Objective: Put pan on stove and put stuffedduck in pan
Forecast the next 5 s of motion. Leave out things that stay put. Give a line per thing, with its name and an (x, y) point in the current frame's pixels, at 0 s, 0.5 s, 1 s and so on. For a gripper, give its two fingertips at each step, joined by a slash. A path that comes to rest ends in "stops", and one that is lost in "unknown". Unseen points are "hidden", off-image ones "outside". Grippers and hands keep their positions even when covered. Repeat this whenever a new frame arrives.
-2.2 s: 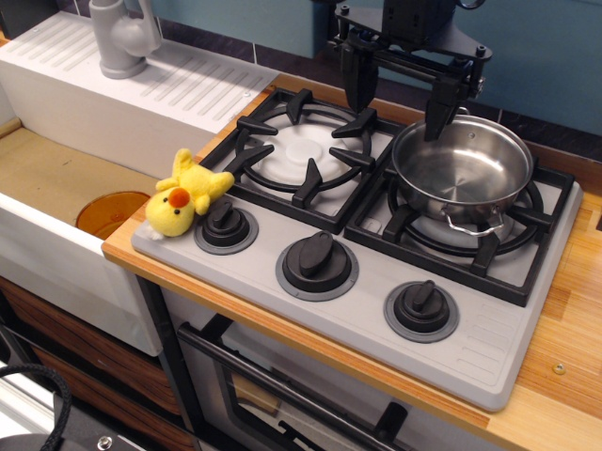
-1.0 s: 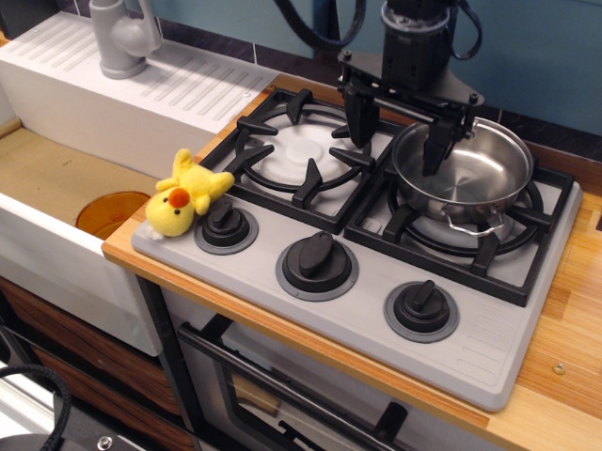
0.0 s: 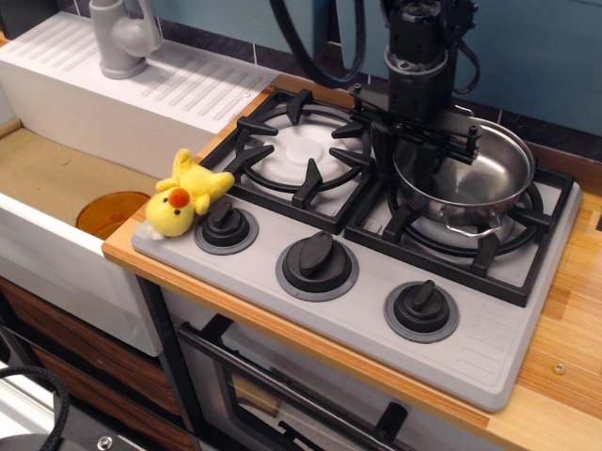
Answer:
silver pan: (464, 174) (463, 181) (460, 168) (454, 146) (418, 111) (383, 84) (368, 87) (334, 92) (309, 101) (294, 117) (293, 120)
black robot gripper: (385, 172)/(420, 188) (386, 172)/(405, 180) (385, 150)/(403, 157) (380, 117)/(398, 124) (349, 86)/(366, 93) (319, 65)/(334, 70) (304, 68)/(319, 74) (271, 71)/(286, 78) (248, 80)/(263, 87) (236, 84)/(258, 95) (226, 68)/(275, 93)

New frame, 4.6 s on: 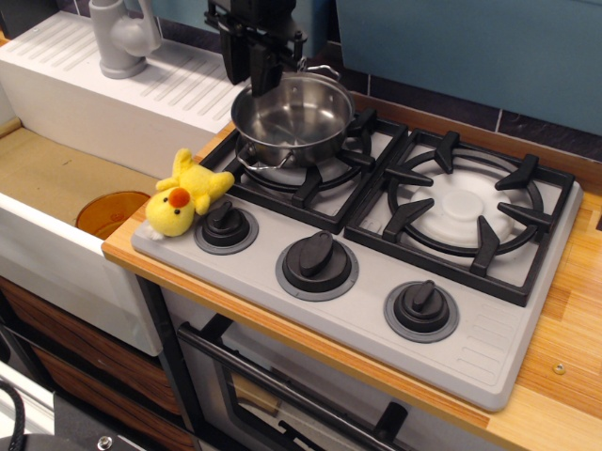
black robot gripper: (235, 84)/(259, 96) (229, 67)/(277, 93) (243, 63)/(292, 91) (236, 64)/(286, 94) (201, 83)/(255, 116) (158, 112)/(215, 148) (129, 162)/(187, 198) (131, 182)/(190, 219) (134, 198)/(187, 230) (137, 214)/(181, 238) (141, 209)/(176, 226)

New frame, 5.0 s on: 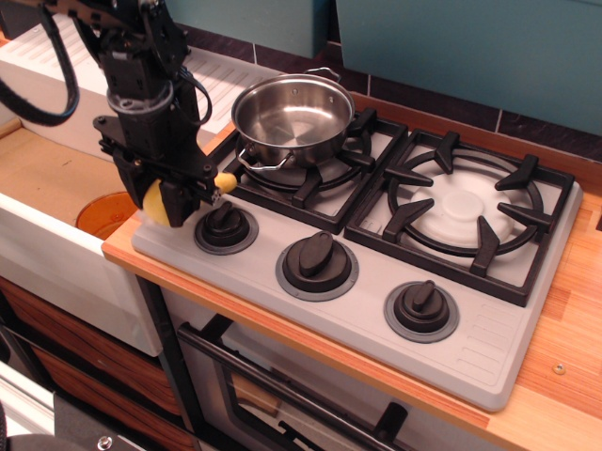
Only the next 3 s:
yellow stuffed duck: (182, 187) (166, 138) (191, 92) (227, 58) (253, 51) (274, 71) (293, 105)
black robot gripper: (141, 209)/(176, 226) (122, 155)/(159, 176) (147, 108)/(184, 129) (182, 73)/(220, 95) (210, 64)/(246, 85) (222, 61)/(264, 86) (226, 59)/(277, 91)

